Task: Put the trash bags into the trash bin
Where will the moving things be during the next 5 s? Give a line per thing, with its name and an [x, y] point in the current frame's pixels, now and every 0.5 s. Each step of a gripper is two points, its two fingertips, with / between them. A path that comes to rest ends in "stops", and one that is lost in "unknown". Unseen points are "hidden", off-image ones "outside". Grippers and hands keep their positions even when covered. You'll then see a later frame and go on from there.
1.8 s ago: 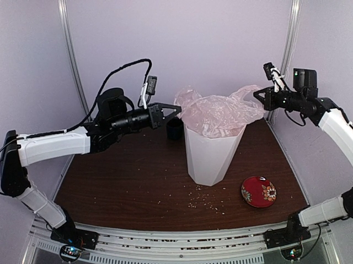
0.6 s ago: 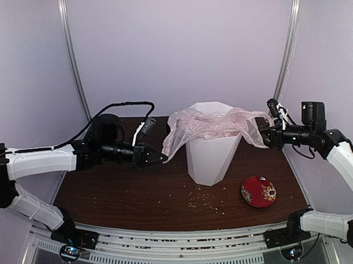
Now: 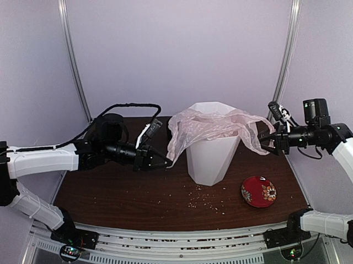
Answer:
robot's left gripper: [171, 164]/[171, 164] [171, 167]/[171, 167] [170, 162]/[170, 162] [170, 149]/[170, 149] [155, 134]/[164, 137] [154, 139]/[164, 150] [163, 137]/[173, 148] [163, 130]/[171, 137] [169, 128]/[169, 128] [162, 123]/[170, 131] [173, 128]/[176, 132]
robot's right gripper: [256, 143]/[259, 136] [260, 144]/[261, 143] [259, 140]/[259, 140] [254, 141]/[254, 140] [260, 141]/[269, 132] [266, 148]/[272, 133] [256, 138]/[261, 123] [253, 130]/[259, 120] [252, 121]/[254, 119] [253, 127]/[261, 114] [246, 130]/[248, 125]

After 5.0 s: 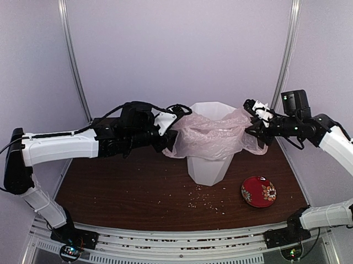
pink plastic trash bag: [213, 135] [213, 116] [214, 121] [211, 131] [211, 131] [211, 131] [212, 128] [210, 120] [211, 119] [211, 125] [211, 127]
robot's left gripper: [173, 128]/[176, 132] [170, 100]/[170, 100] [174, 109]/[174, 109] [174, 131]/[174, 131] [163, 115]/[170, 121] [168, 121]/[175, 128] [172, 115]/[172, 115] [173, 109]/[173, 109] [182, 117]/[182, 117] [186, 127]/[186, 127] [171, 142]/[174, 142]
robot's right gripper: [246, 130]/[248, 125] [248, 103]/[250, 100] [255, 110]/[258, 106] [247, 134]/[250, 129] [256, 124]/[263, 113] [251, 127]/[257, 117] [255, 107]/[255, 107] [246, 106]/[246, 106] [240, 113]/[240, 113] [232, 128]/[232, 128] [237, 135]/[239, 134]

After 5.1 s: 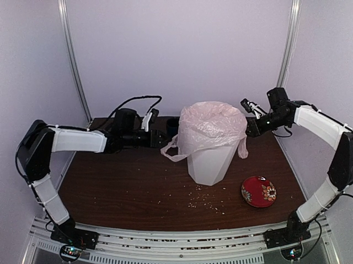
robot's left gripper: [166, 139]/[171, 139] [165, 150]/[172, 159] [175, 161]/[180, 171] [181, 152]/[187, 163] [188, 158]/[188, 158] [182, 163]/[182, 163] [178, 160]/[183, 169] [166, 165]/[174, 180] [159, 169]/[167, 183] [163, 176]/[170, 189] [165, 180]/[172, 192]
robot's right gripper: [239, 133]/[243, 131] [260, 147]/[265, 140] [246, 158]/[249, 147] [243, 152]/[245, 149] [246, 152]/[246, 152] [247, 159]/[247, 159] [249, 161]/[252, 151] [243, 91]/[246, 86] [203, 106]/[204, 106] [206, 125]/[206, 125] [205, 119]/[205, 119]

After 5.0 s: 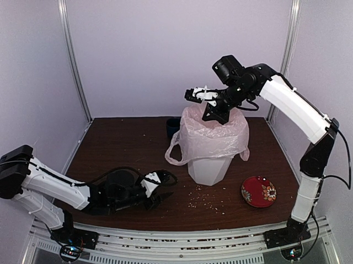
pink plastic trash bag: [211, 133] [210, 133] [211, 133] [209, 132] [211, 128] [212, 125] [213, 131] [214, 130] [215, 127] stops
robot's left gripper: [165, 180]/[172, 192] [166, 183]/[173, 195] [166, 184]/[173, 196] [166, 186]/[173, 198] [165, 186]/[173, 198] [165, 179]/[172, 192] [173, 159]/[183, 175] [196, 155]/[202, 163] [197, 153]/[197, 153] [194, 154]/[194, 154] [194, 151]/[194, 151]
robot's right gripper: [205, 119]/[205, 119] [211, 133]/[211, 133] [215, 142]/[215, 142] [217, 167]/[217, 167] [214, 146]/[214, 145] [218, 134]/[218, 131] [217, 154]/[218, 152] [216, 144]/[217, 141] [217, 124]/[218, 121] [232, 95]/[235, 91] [266, 135]/[275, 121]

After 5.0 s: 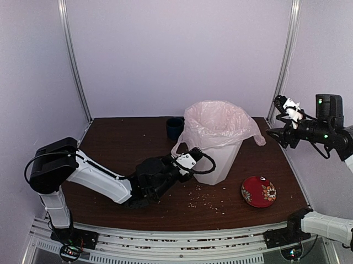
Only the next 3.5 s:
robot's left gripper: [194, 151]/[194, 151] [193, 153]/[193, 153] [193, 154]/[193, 154] [193, 156]/[193, 156] [189, 153]/[195, 160] [164, 145]/[176, 158] [115, 105]/[136, 112] [96, 118]/[119, 123]
robot's right gripper: [266, 132]/[276, 118] [259, 142]/[262, 138] [257, 153]/[257, 153] [256, 153]/[256, 153] [253, 159]/[259, 149] [263, 152]/[275, 136] [268, 113]/[289, 110] [285, 105]/[306, 112]

